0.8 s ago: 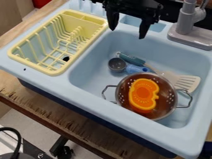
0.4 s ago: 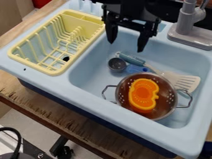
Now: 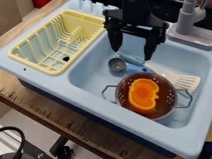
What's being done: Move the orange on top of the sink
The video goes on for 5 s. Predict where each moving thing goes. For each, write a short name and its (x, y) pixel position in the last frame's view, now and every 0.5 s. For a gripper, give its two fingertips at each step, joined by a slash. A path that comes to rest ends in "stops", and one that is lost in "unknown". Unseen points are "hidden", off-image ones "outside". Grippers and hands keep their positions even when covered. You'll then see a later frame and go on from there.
orange toy fruit half: (143, 95) (143, 95) (143, 95) (144, 95) (144, 96) (144, 96) (145, 99) (145, 100) (143, 88) (140, 59) (129, 30)
black robot gripper: (116, 52)/(147, 60) (121, 78)/(156, 88) (120, 86)/(154, 96) (120, 89)/(154, 100) (122, 93)/(156, 106) (124, 95)/(157, 106) (128, 98)/(158, 107) (130, 100)/(157, 109) (130, 89)/(156, 96) (126, 63)/(152, 66) (116, 39)/(139, 35)

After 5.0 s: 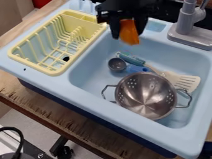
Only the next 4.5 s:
orange toy fruit half: (129, 30) (131, 16) (134, 9) (139, 12) (142, 15) (142, 17) (143, 19) stops
black robot gripper: (116, 39)/(139, 35) (120, 27)/(136, 20) (124, 21)/(137, 12) (130, 24)/(141, 14) (133, 26)/(145, 15) (131, 27)/(147, 13) (129, 28)/(150, 12) (125, 39)/(148, 23) (114, 51)/(145, 41) (103, 64)/(138, 69)

